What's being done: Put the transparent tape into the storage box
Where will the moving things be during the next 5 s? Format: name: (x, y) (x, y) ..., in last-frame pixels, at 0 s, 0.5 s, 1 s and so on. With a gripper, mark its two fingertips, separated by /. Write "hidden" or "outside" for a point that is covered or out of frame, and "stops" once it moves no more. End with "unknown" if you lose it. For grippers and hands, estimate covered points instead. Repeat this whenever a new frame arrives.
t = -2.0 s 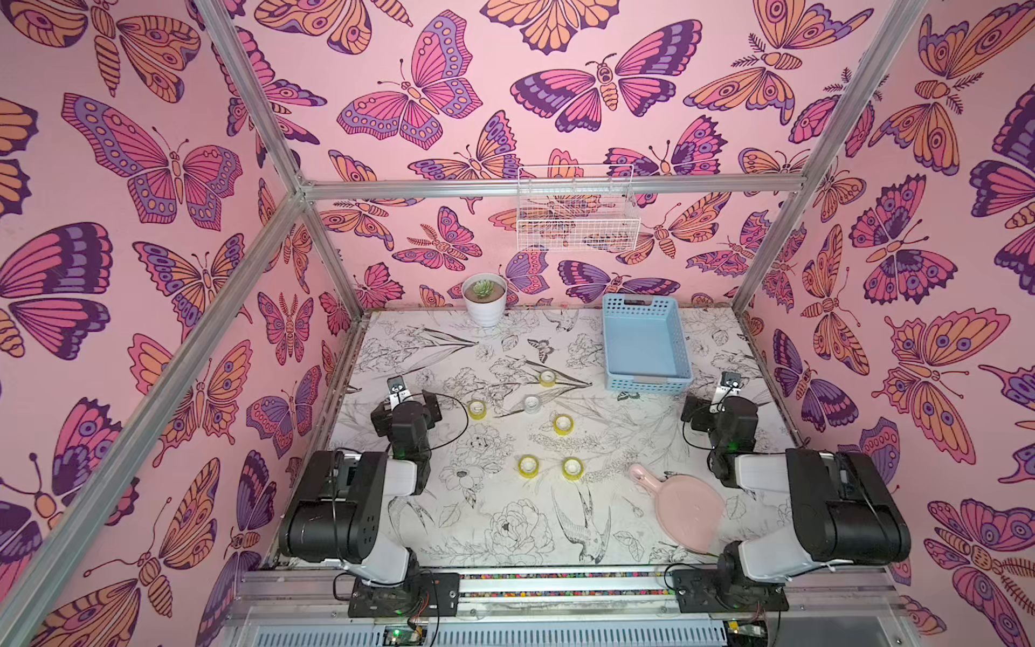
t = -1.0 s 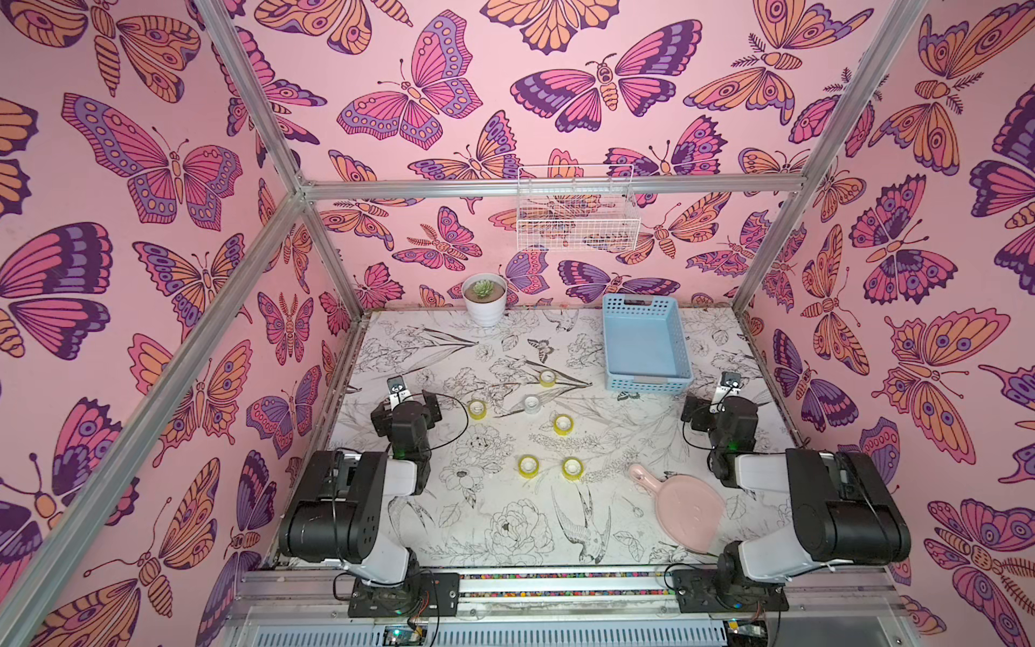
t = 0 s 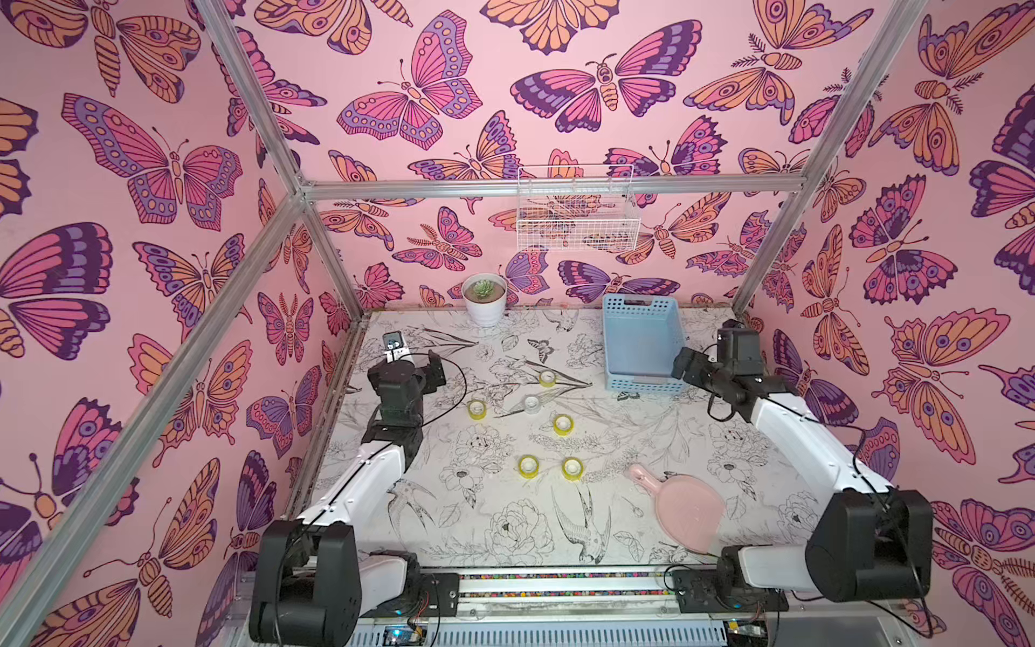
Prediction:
blue plastic storage basket: (645, 343) (645, 343) (643, 346) (640, 356) (638, 379) (633, 391) stops
left gripper: (380, 364)/(433, 354) (386, 349)/(434, 341) (390, 351)/(438, 345) (401, 350)/(446, 344) (423, 346)/(463, 341) (435, 345)/(472, 340) (437, 345)/(475, 340) (439, 350)/(477, 345) (442, 381)/(467, 376) (451, 403)/(468, 396) (463, 413)/(477, 406)
right gripper: (676, 366)/(702, 372) (614, 348)/(633, 354) (598, 368)/(614, 370) (608, 395)/(617, 394) (614, 432)/(623, 430) (613, 451)/(621, 448) (609, 455)/(619, 450) (603, 439)/(617, 433) (585, 392)/(599, 387) (579, 382)/(594, 377) (580, 382)/(594, 377)

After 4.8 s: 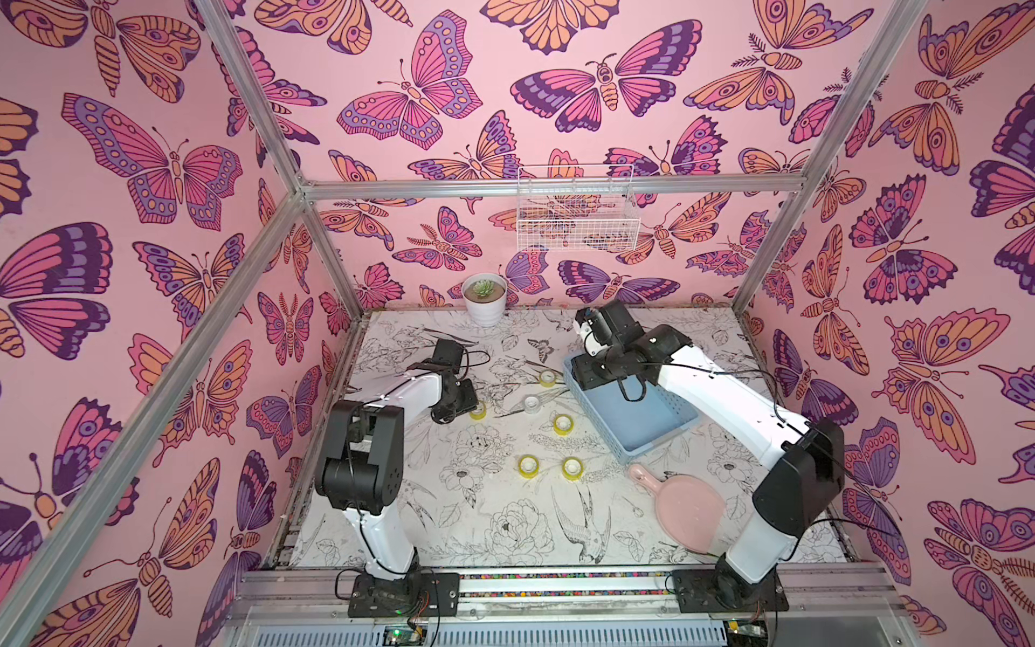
yellowish tape roll: (477, 409) (477, 409) (479, 401) (515, 345) hidden hidden hidden hidden hidden hidden (590, 378)
left gripper: (459, 412)/(475, 404) (467, 414)/(479, 408) (472, 404)/(481, 398) (509, 350)/(516, 345) (562, 342)/(569, 337) (585, 369)/(592, 364) (589, 384)/(595, 379) (589, 385)/(595, 380) (588, 385)/(596, 380) (586, 385)/(598, 380) (576, 359)/(591, 356)
right gripper: (579, 382)/(593, 377) (581, 382)/(595, 377) (585, 379)/(600, 375) (612, 365)/(625, 360) (635, 362)/(645, 356) (643, 371)/(653, 365) (645, 380)/(655, 373) (644, 382)/(653, 375) (643, 382)/(652, 375) (642, 382)/(652, 375) (631, 388)/(642, 382)

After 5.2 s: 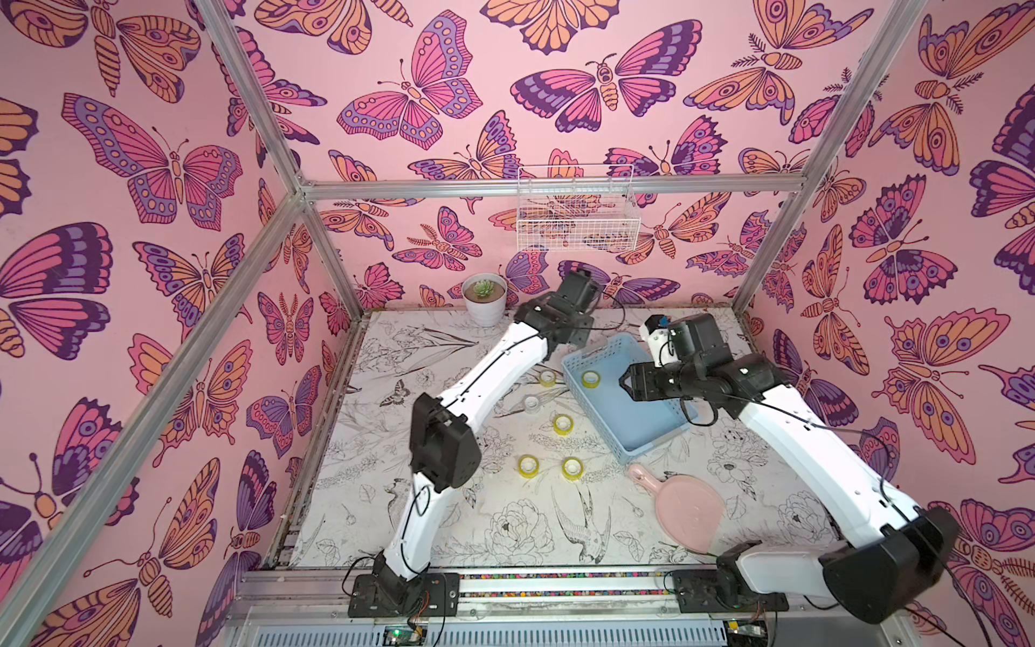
yellowish tape roll: (529, 466) (529, 466) (529, 466) (529, 466) (529, 467) (527, 461) (543, 414) (595, 363) (616, 364) stops
left gripper: (569, 341)/(585, 340) (471, 370)/(488, 370) (459, 401)/(479, 400) (459, 400)/(479, 398) (459, 400)/(479, 398) (454, 393)/(474, 391) (456, 387)/(475, 385) (470, 381)/(489, 381) (489, 383)/(507, 383) stops
right gripper: (624, 391)/(636, 387) (550, 443)/(564, 438) (529, 463)/(543, 459) (522, 464)/(535, 464) (530, 463)/(537, 463) (529, 456)/(535, 456) (545, 410)/(552, 409) (599, 361)/(606, 359) (619, 361)/(625, 359) stops

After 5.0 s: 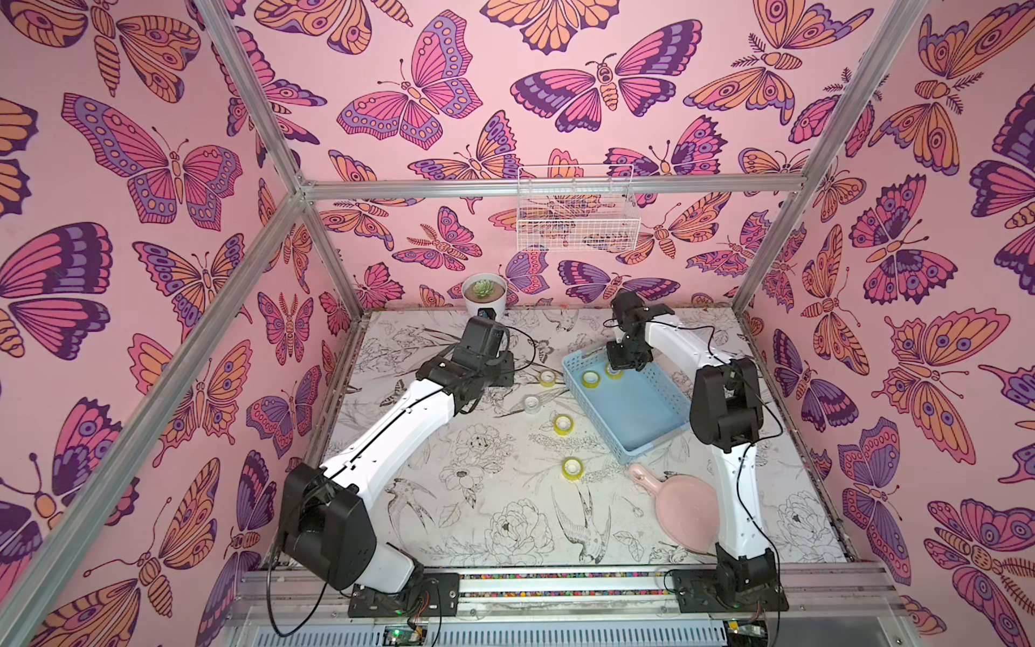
left gripper: (493, 382)/(511, 382) (493, 382)/(511, 382) (501, 392)/(518, 390) (514, 407)/(529, 402) (523, 405)/(535, 399) (527, 407)/(536, 401) (528, 394)/(535, 390) (547, 359)/(553, 356) (587, 386)/(594, 381) (605, 401)/(612, 397) (599, 403)/(607, 398)
right gripper: (616, 367)/(623, 366) (615, 370)/(627, 367) (612, 360)/(627, 357) (607, 357)/(622, 353) (610, 360)/(624, 356) (610, 361)/(624, 357) (614, 360)/(627, 356) (633, 358)/(644, 353) (650, 362)/(660, 356) stops

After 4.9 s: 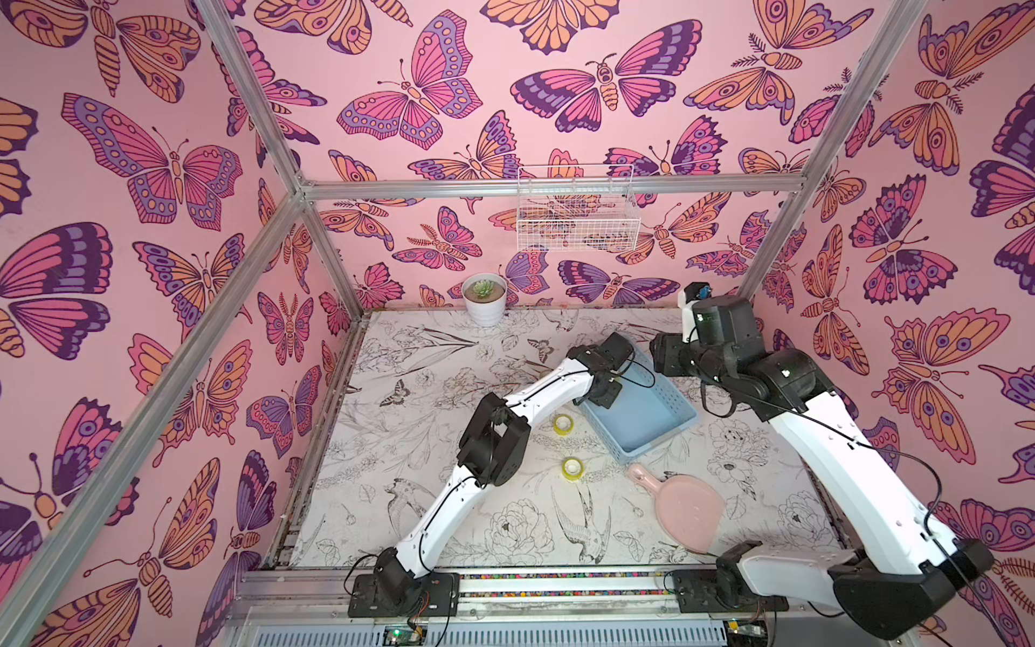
yellowish tape roll: (563, 424) (563, 424) (563, 424) (563, 424) (563, 424) (563, 424) hidden hidden hidden hidden (618, 387)
left gripper: (600, 403)/(606, 398) (595, 404)/(608, 398) (589, 387)/(604, 384) (507, 377)/(523, 376) (478, 389)/(494, 389) (475, 391)/(492, 391) (474, 391)/(490, 391) (474, 391)/(490, 391) (466, 390)/(482, 390) (476, 387)/(492, 387) (495, 390)/(511, 388)
right gripper: (655, 369)/(665, 362) (653, 369)/(663, 362) (639, 367)/(650, 361) (584, 401)/(598, 396) (549, 430)/(564, 425) (546, 433)/(561, 427) (552, 435)/(561, 430) (553, 435)/(560, 430) (540, 403)/(547, 399) (603, 374)/(610, 370) (610, 388)/(616, 385)

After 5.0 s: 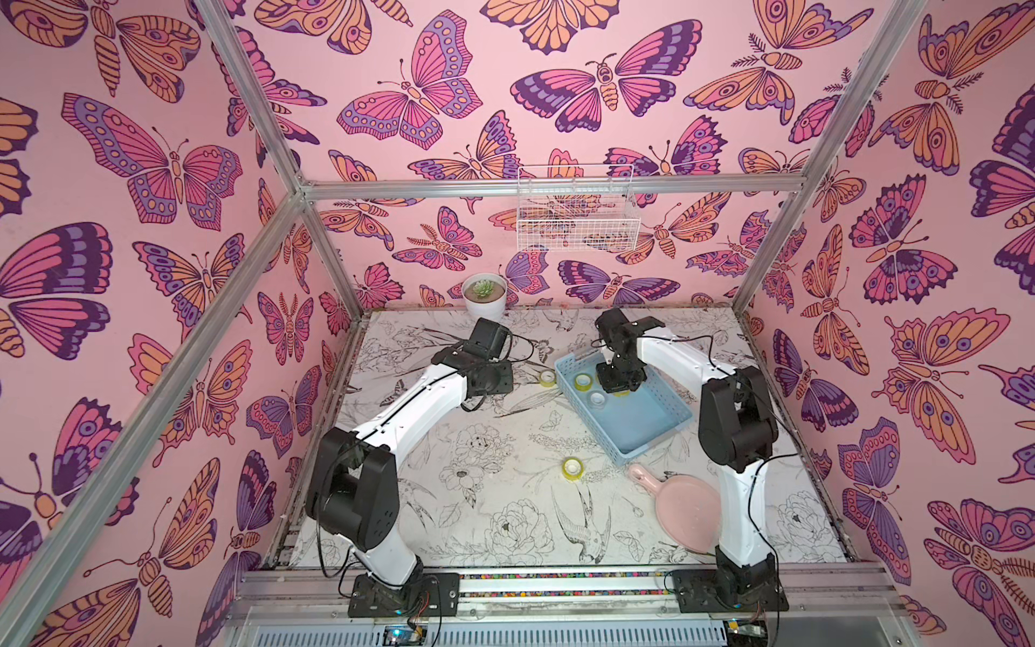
left gripper: (495, 390)/(511, 388) (497, 389)/(513, 387) (504, 388)/(519, 385) (513, 387)/(527, 383) (530, 383)/(543, 377) (541, 383)/(551, 376) (543, 382)/(550, 377) (535, 383)/(541, 378) (529, 378)/(535, 374) (533, 378)/(539, 375) (582, 385)/(589, 382)
right gripper: (610, 388)/(616, 385) (608, 391)/(617, 387) (609, 380)/(620, 377) (610, 364)/(624, 361) (611, 359)/(625, 356) (612, 362)/(627, 359) (613, 362)/(627, 359) (613, 365)/(627, 362) (610, 378)/(624, 374) (609, 403)/(624, 398) (657, 385)/(668, 378)

